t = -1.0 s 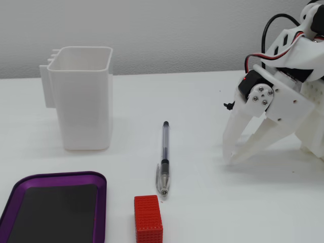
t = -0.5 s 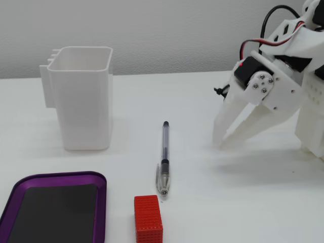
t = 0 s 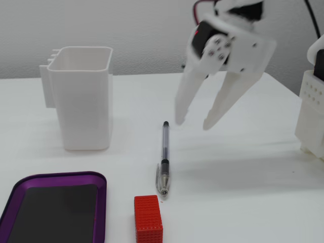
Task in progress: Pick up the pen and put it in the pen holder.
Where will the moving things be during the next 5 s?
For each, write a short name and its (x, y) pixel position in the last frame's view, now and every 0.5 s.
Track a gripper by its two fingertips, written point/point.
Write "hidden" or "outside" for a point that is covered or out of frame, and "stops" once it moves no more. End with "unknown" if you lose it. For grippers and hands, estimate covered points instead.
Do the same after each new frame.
clear ballpoint pen: (165, 159) (165, 159) (165, 159) (165, 159) (165, 159) (165, 159) (165, 159) (177, 163) (178, 86) hidden (96, 2)
white robot gripper: (179, 124)/(206, 129) (153, 162)/(198, 161) (137, 155)/(180, 159) (140, 153)/(181, 160) (142, 164)/(183, 168) (147, 165)/(183, 168) (151, 166)/(181, 167) (168, 166)/(184, 167) (171, 89)/(183, 92) outside outside

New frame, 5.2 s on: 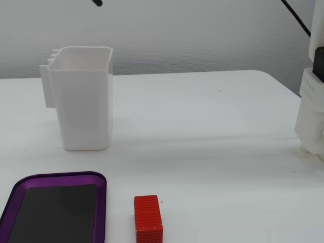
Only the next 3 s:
clear ballpoint pen: (96, 2) (61, 55) (21, 134) (9, 150) stops

